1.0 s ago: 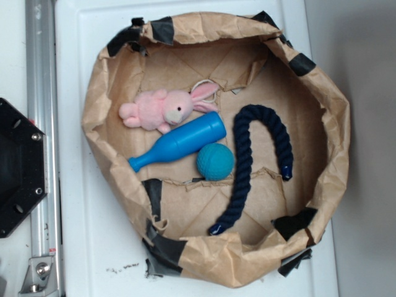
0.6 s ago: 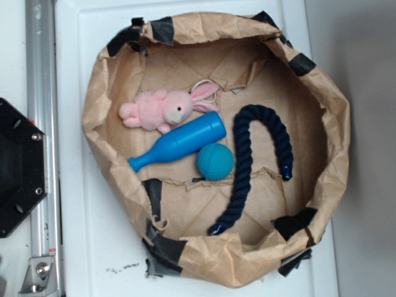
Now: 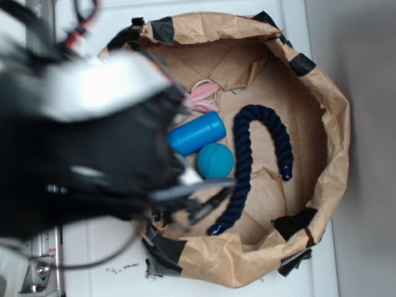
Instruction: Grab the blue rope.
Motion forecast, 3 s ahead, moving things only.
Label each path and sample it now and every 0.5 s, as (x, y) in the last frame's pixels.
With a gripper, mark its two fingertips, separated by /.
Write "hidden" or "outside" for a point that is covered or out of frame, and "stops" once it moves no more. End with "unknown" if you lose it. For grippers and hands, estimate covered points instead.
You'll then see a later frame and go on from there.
teal dimpled ball: (215, 161) hidden hidden hidden (230, 168) (229, 160) (228, 145)
black robot gripper: (155, 105)/(127, 176) (204, 131)/(187, 197) (213, 168)/(210, 217) (238, 174)/(234, 218) (262, 180)/(258, 219) (257, 178)/(254, 210) (233, 170)/(231, 195)

